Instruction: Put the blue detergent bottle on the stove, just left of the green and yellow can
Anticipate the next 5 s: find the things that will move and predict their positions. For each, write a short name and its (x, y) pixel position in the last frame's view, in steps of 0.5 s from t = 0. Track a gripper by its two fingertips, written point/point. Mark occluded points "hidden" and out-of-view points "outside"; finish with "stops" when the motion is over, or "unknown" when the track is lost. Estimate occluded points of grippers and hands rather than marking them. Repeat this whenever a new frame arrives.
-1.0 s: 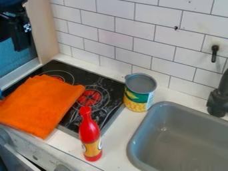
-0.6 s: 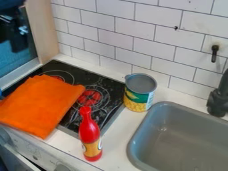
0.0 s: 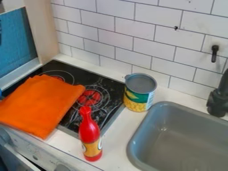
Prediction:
blue detergent bottle: (0, 94) (0, 94) (0, 94) (0, 94) (0, 94) (1, 90) (1, 83) (24, 52) (62, 53) (96, 66) (106, 73)
black robot gripper: outside outside outside outside outside outside outside (7, 34)/(13, 36) (44, 34)/(54, 37) (80, 49)/(92, 52) (93, 55)/(105, 58)

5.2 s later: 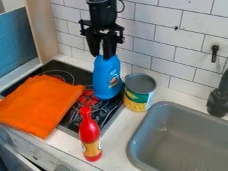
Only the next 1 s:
black robot gripper: (95, 56)/(108, 59) (87, 50)/(108, 55) (54, 35)/(79, 37)

